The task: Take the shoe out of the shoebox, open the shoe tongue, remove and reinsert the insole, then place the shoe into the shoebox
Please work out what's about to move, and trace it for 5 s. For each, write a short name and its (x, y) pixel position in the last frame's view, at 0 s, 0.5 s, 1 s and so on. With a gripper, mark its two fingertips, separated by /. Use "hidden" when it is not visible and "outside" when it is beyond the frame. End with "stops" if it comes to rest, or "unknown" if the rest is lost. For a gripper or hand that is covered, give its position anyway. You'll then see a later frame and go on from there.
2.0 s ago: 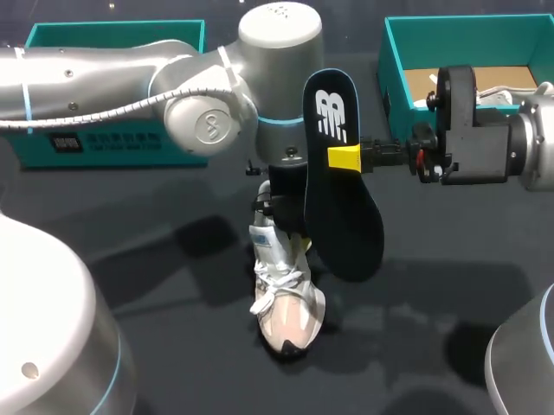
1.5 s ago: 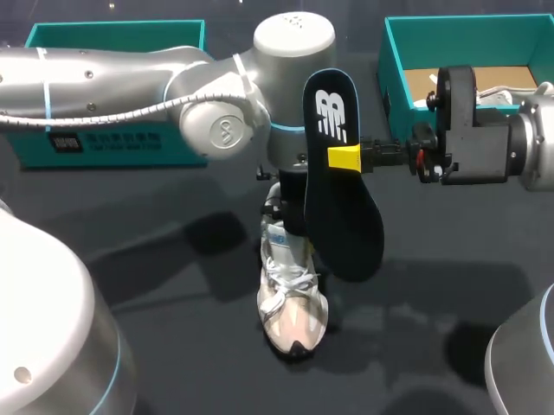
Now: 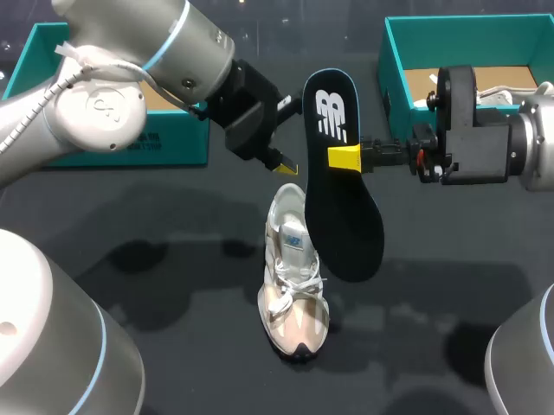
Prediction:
black and blue insole: (339, 180) (339, 180) (339, 180) (355, 161) (371, 142) (382, 126) (372, 123) (362, 120) (354, 117) (346, 115) (341, 112)
robot's left gripper: (339, 144)/(298, 172) (333, 112)/(305, 149) (325, 93)/(310, 136) (309, 81)/(303, 126) (309, 78)/(302, 122) (325, 78)/(315, 120) (330, 73)/(320, 115) (332, 74)/(322, 117) (333, 75)/(327, 116) (338, 86)/(333, 113) (341, 98)/(337, 114)
robot's right gripper: (327, 158)/(327, 157) (327, 158)/(327, 157) (327, 158)/(327, 157) (370, 127)/(370, 127) (378, 106)/(378, 107) (373, 95)/(373, 96) (357, 92)/(357, 94) (347, 84)/(347, 86) (342, 81)/(342, 84) (335, 79)/(335, 82) (331, 80)/(331, 83)

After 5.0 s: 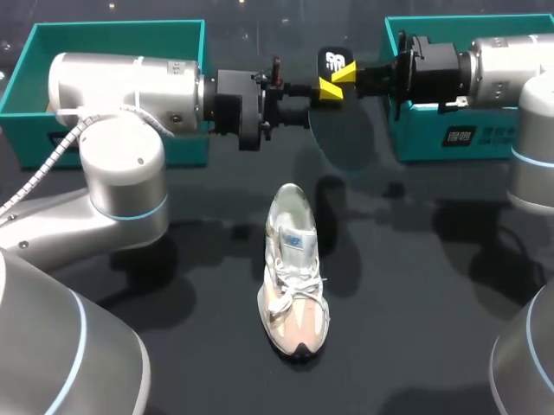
black and blue insole: (341, 112) (340, 111) (318, 102) (297, 97) (293, 82) (291, 76) (295, 76) (292, 88) (288, 100) (290, 108) (293, 116)
robot's left gripper: (341, 98)/(337, 114) (341, 107)/(340, 109) (319, 97)/(318, 100) (297, 95)/(297, 98) (295, 84)/(295, 88) (293, 89)/(293, 91) (299, 84)/(299, 85) (295, 89)/(295, 89) (290, 95)/(290, 94) (291, 104)/(291, 102) (293, 108)/(293, 106)
robot's right gripper: (331, 80)/(331, 83) (331, 80)/(331, 83) (347, 71)/(345, 104) (352, 65)/(350, 111) (352, 65)/(350, 111) (352, 65)/(350, 111) (352, 65)/(350, 111) (352, 65)/(350, 111) (352, 66)/(350, 111) (354, 56)/(363, 100) (347, 40)/(371, 80)

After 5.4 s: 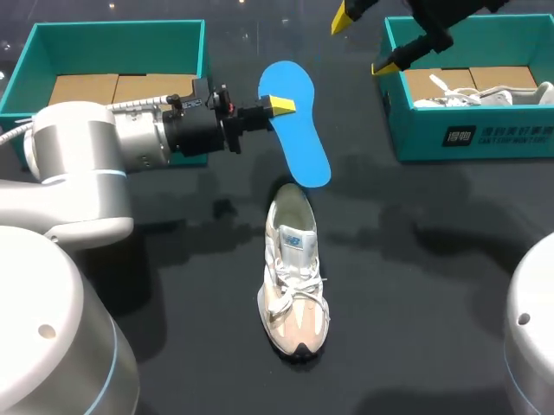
black and blue insole: (294, 122) (295, 122) (295, 122) (295, 122) (295, 122) (295, 122) (295, 122) (295, 122) (294, 120) (288, 105) (276, 84)
robot's left gripper: (294, 109)/(294, 107) (295, 109)/(295, 107) (295, 109)/(295, 107) (295, 109)/(295, 107) (295, 109)/(294, 107) (295, 109)/(294, 107) (295, 109)/(295, 107) (295, 109)/(295, 107) (294, 106)/(294, 104) (291, 99)/(291, 97) (278, 83)/(278, 83)
robot's right gripper: (331, 34)/(368, 69) (304, 31)/(355, 56) (291, 45)/(351, 52) (277, 68)/(336, 66) (267, 69)/(326, 72) (303, 63)/(360, 77) (338, 68)/(390, 92) (352, 81)/(391, 114) (360, 85)/(385, 126) (369, 90)/(380, 134) (374, 90)/(375, 136)

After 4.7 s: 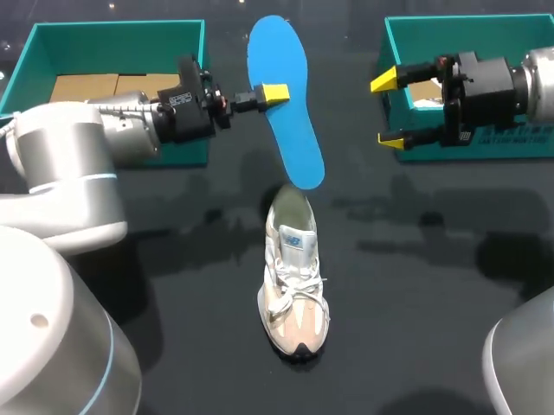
black and blue insole: (286, 99) (273, 76) (272, 63) (274, 56) (270, 76) (269, 91) (274, 97) (280, 101) (288, 103) (297, 104) (303, 107)
robot's left gripper: (287, 93)/(287, 92) (275, 77)/(275, 78) (277, 75)/(278, 77) (278, 73)/(278, 76) (270, 89)/(270, 92) (272, 93)/(273, 96) (277, 95)/(277, 98) (281, 97)/(281, 100) (288, 101)/(288, 103) (299, 102)/(299, 104) (306, 105)/(306, 107)
robot's right gripper: (370, 91)/(377, 136) (375, 92)/(375, 138) (375, 93)/(375, 138) (375, 92)/(375, 137) (375, 92)/(374, 137) (375, 92)/(375, 137) (375, 92)/(374, 137) (359, 95)/(360, 140) (341, 101)/(345, 143) (327, 106)/(331, 144) (317, 115)/(321, 137)

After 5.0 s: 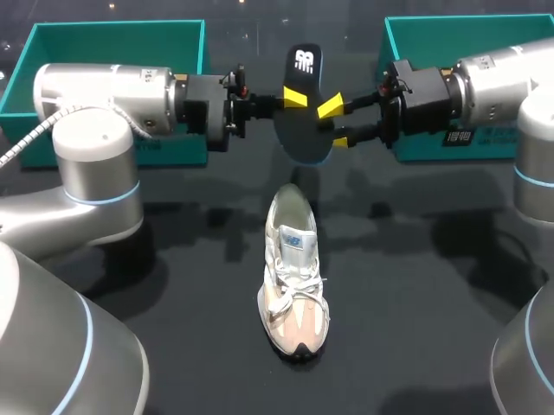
black and blue insole: (303, 107) (308, 105) (310, 106) (311, 105) (312, 105) (315, 102) (316, 101) (326, 101) (322, 105) (317, 118) (313, 129)
robot's left gripper: (306, 105)/(306, 107) (310, 104)/(310, 106) (312, 103)/(312, 106) (312, 103)/(312, 105) (303, 95)/(304, 111) (259, 82)/(262, 136) (245, 89)/(241, 143) (240, 93)/(231, 140) (231, 113)/(214, 154) (235, 161)/(223, 198) (226, 176)/(214, 214)
robot's right gripper: (317, 115)/(321, 137) (309, 121)/(311, 133) (309, 123)/(310, 127) (310, 122)/(311, 125) (311, 121)/(311, 123) (317, 120)/(317, 122) (316, 119)/(317, 121) (326, 122)/(326, 124) (320, 129)/(320, 131) (316, 147)/(317, 148) (313, 155)/(314, 156)

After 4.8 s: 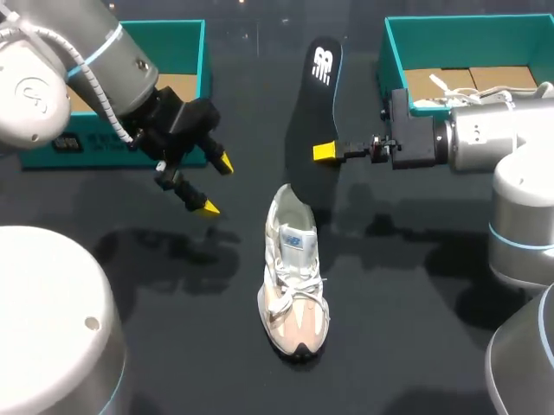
black and blue insole: (315, 126) (309, 133) (306, 137) (306, 140) (305, 141) (301, 141) (303, 144) (304, 146) (299, 147) (296, 153) (296, 162)
robot's left gripper: (227, 176)/(215, 213) (233, 187)/(225, 226) (243, 196)/(237, 236) (252, 194)/(246, 233) (256, 199)/(248, 236) (258, 202)/(251, 240) (261, 203)/(255, 240) stops
robot's right gripper: (313, 155)/(313, 155) (310, 161)/(310, 162) (301, 170)/(301, 170) (303, 172)/(303, 172) (301, 173)/(301, 172) (297, 174)/(297, 173) (298, 177)/(298, 176) (299, 178)/(299, 177) (291, 179)/(291, 179) (292, 185)/(292, 185) (291, 194)/(291, 194)

